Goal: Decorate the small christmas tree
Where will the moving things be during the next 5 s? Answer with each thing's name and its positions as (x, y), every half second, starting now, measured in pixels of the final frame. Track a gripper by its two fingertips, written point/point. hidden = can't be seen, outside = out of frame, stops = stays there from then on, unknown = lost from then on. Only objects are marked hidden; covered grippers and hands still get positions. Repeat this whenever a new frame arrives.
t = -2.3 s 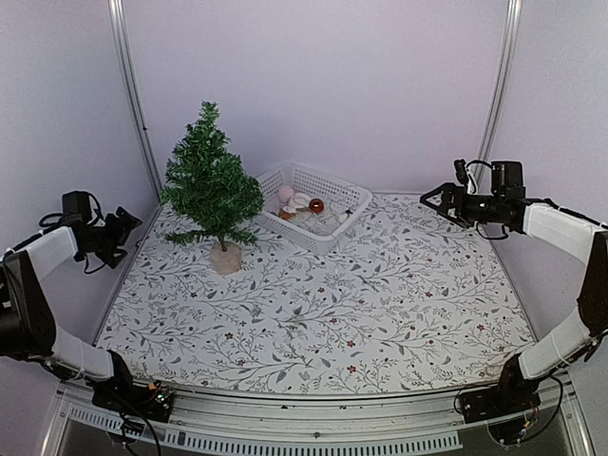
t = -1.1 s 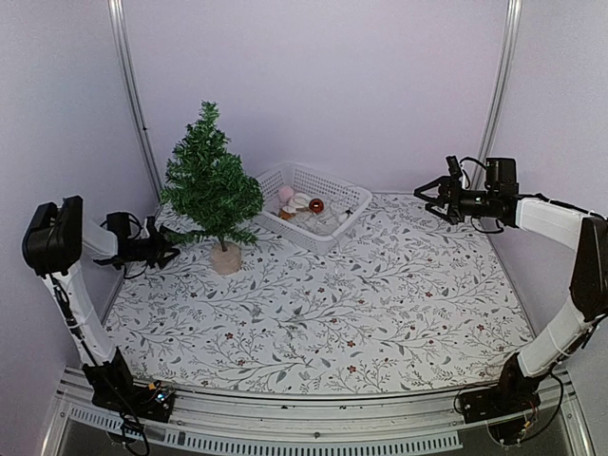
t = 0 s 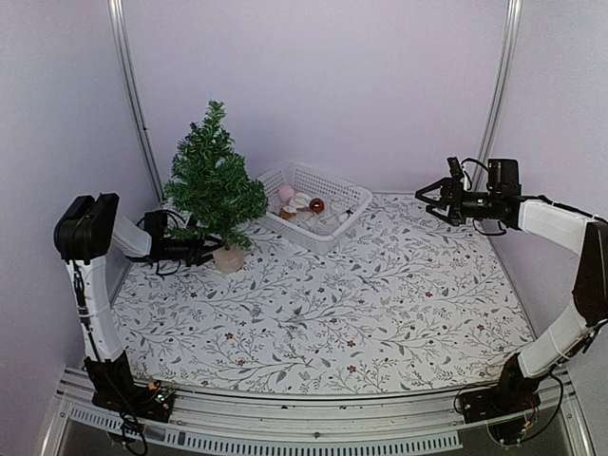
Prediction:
small green Christmas tree: (215, 194) (228, 200) (243, 207) (255, 212) (259, 215) (266, 215) (283, 215) stops
white plastic basket: (310, 206) (310, 206) (310, 206) (310, 206) (310, 206) (336, 212) (403, 215) (427, 223) (431, 225) stops
clear string lights: (321, 221) (321, 221) (321, 221) (321, 221) (321, 221) (342, 228) (408, 233) (428, 241) stops
shiny red bauble: (316, 205) (316, 205) (316, 205) (316, 205) (316, 205) (336, 212) (412, 217) (438, 228) stops
pink pompom ornament: (286, 194) (286, 194) (286, 194) (286, 194) hidden (310, 199) (388, 198) (418, 205) (422, 207) stops
cream and brown ornament: (295, 205) (295, 205) (295, 205) (295, 205) (295, 205) (317, 208) (395, 210) (423, 218) (427, 221) stops
robot's left gripper: (220, 252)/(223, 244) (238, 253)/(241, 249) (251, 268)/(254, 265) (261, 273)/(265, 270) (263, 273)/(267, 271) (267, 273)/(271, 271) (284, 275)/(288, 274) (286, 277)/(292, 274) (263, 270)/(275, 261) (222, 252)/(237, 241) (207, 237)/(222, 228)
robot's right gripper: (417, 195)/(427, 209) (417, 204)/(427, 217) (394, 190)/(406, 201) (368, 197)/(380, 208) (364, 197)/(368, 204) (381, 206)/(382, 208) (462, 220)/(462, 223) (482, 233)/(484, 241) (478, 212)/(490, 243) (449, 223)/(465, 237) (412, 270)/(430, 278)

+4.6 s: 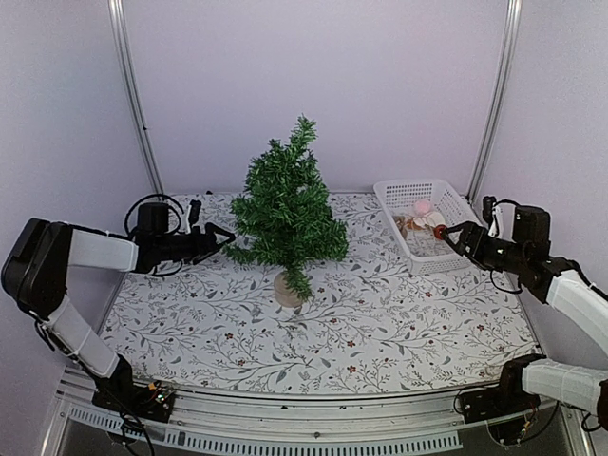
clear string lights: (430, 244) (430, 244) (430, 244) (427, 242) (424, 224) (415, 206) (408, 198) (406, 195) (398, 170) (392, 152) (388, 147)
robot's left gripper: (219, 248)/(234, 238) (204, 234)/(220, 225) (196, 222)/(212, 215) (194, 221)/(210, 215) (180, 155)/(199, 152) (316, 119)/(337, 133) (365, 155)/(381, 170) (381, 158)/(381, 158) (372, 109)/(372, 109) (351, 50)/(352, 50) (347, 44)/(347, 44)
robot's right gripper: (441, 234)/(458, 245) (411, 269)/(428, 277) (404, 272)/(415, 276) (410, 259)/(411, 259) (425, 192)/(425, 192) (408, 152)/(408, 152) (388, 143)/(388, 143) (381, 146)/(384, 145) (406, 203)/(425, 193) (418, 234)/(441, 229) (402, 228)/(419, 220)

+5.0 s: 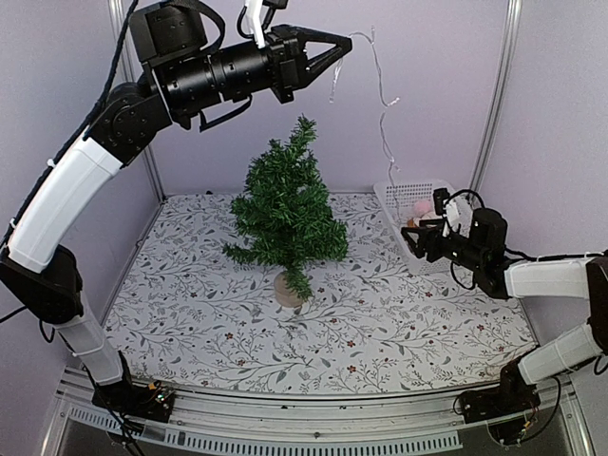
clear string lights: (389, 147) (383, 146) (387, 144) (382, 132) (365, 136) (357, 158) (351, 174) (351, 178) (353, 180) (355, 182) (358, 185)
robot's left gripper: (347, 44)/(347, 44) (340, 36)/(340, 36) (302, 40)/(302, 40) (243, 57)/(243, 57) (206, 97)/(206, 97) (193, 139)/(193, 139) (216, 176)/(216, 176) (244, 215)/(244, 215) (289, 201)/(289, 201) (303, 197)/(304, 198) (296, 202)/(310, 207)
robot's right gripper: (403, 230)/(421, 222) (392, 212)/(401, 205) (410, 162)/(411, 162) (434, 84)/(435, 84) (404, 115)/(404, 115) (390, 134)/(391, 134) (381, 139)/(381, 139) (375, 141)/(375, 141) (370, 143)/(371, 143) (367, 148)/(367, 148) (366, 149)/(367, 149)

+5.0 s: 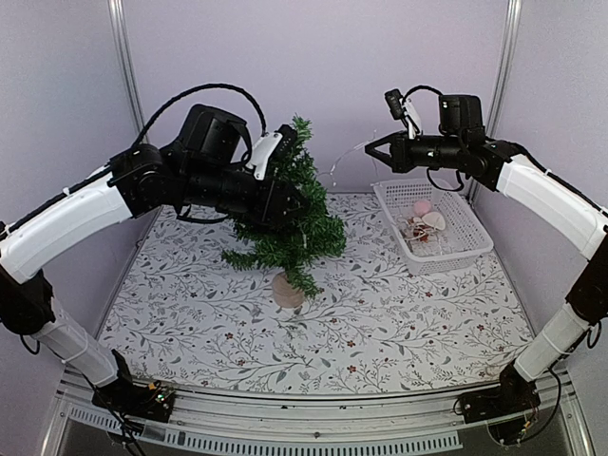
robot's left gripper: (293, 202)/(309, 208) (285, 183)/(295, 187) (275, 151)/(288, 166) (261, 174)/(270, 197) (266, 173)/(272, 189) (278, 187)/(279, 188) (259, 159)/(259, 159) (267, 146)/(267, 146) (285, 166)/(286, 167) (285, 162)/(295, 176) (331, 112)/(343, 130)

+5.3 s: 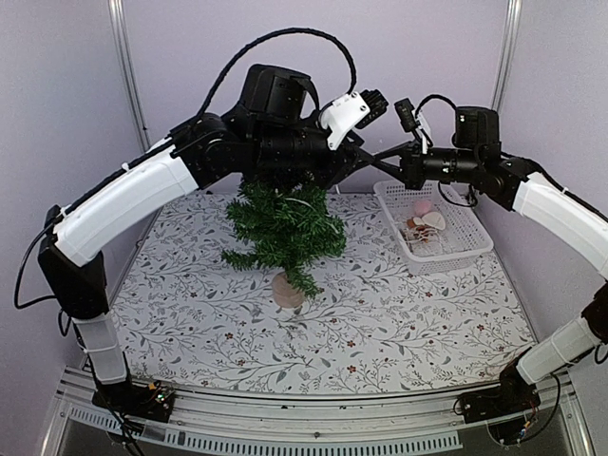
clear string lights: (356, 192) (356, 193) (356, 193) (357, 191) (362, 185) (363, 188) (369, 196) (376, 206) (376, 212) (375, 213) (370, 211)
robot's left gripper: (361, 145)/(371, 161) (367, 137)/(379, 150) (372, 144)/(380, 151) (373, 146)/(374, 146) (359, 117)/(359, 117) (355, 124)/(356, 124) (346, 136)/(350, 140) (332, 125)/(352, 146) (384, 141)/(398, 162) (397, 181)/(399, 183) (385, 166)/(385, 166)
robot's right gripper: (371, 161)/(372, 161) (368, 163)/(368, 163) (364, 165)/(364, 165) (368, 189)/(379, 166) (391, 212)/(402, 198) (396, 211)/(396, 211) (415, 166)/(415, 165) (416, 170)/(416, 170) (405, 181)/(405, 180) (399, 181)/(399, 181) (398, 198)/(409, 180)

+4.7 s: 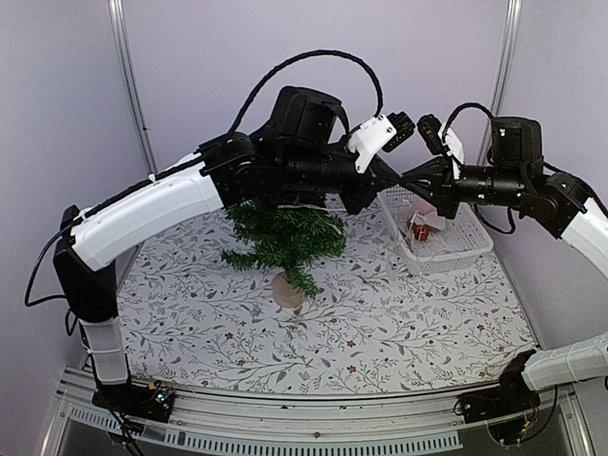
clear string lights: (374, 213) (368, 209) (363, 207) (363, 207) (366, 205) (378, 208) (382, 211) (380, 198) (375, 192) (370, 188) (364, 184)
robot's left gripper: (396, 181)/(397, 181) (378, 160)/(378, 160) (373, 151)/(373, 151) (375, 151)/(375, 151) (374, 148)/(374, 149) (376, 166)/(376, 166) (369, 152)/(369, 152) (362, 128)/(362, 129) (342, 93)/(342, 94) (324, 90)/(324, 90) (317, 83)/(318, 83)
robot's right gripper: (398, 182)/(400, 179) (407, 203)/(418, 184) (408, 220)/(419, 204) (403, 213)/(410, 201) (404, 196)/(404, 196) (423, 183)/(424, 182) (435, 188)/(435, 187) (455, 173)/(456, 173) (479, 172)/(479, 172) (478, 175)/(478, 175) (449, 206)/(479, 206)

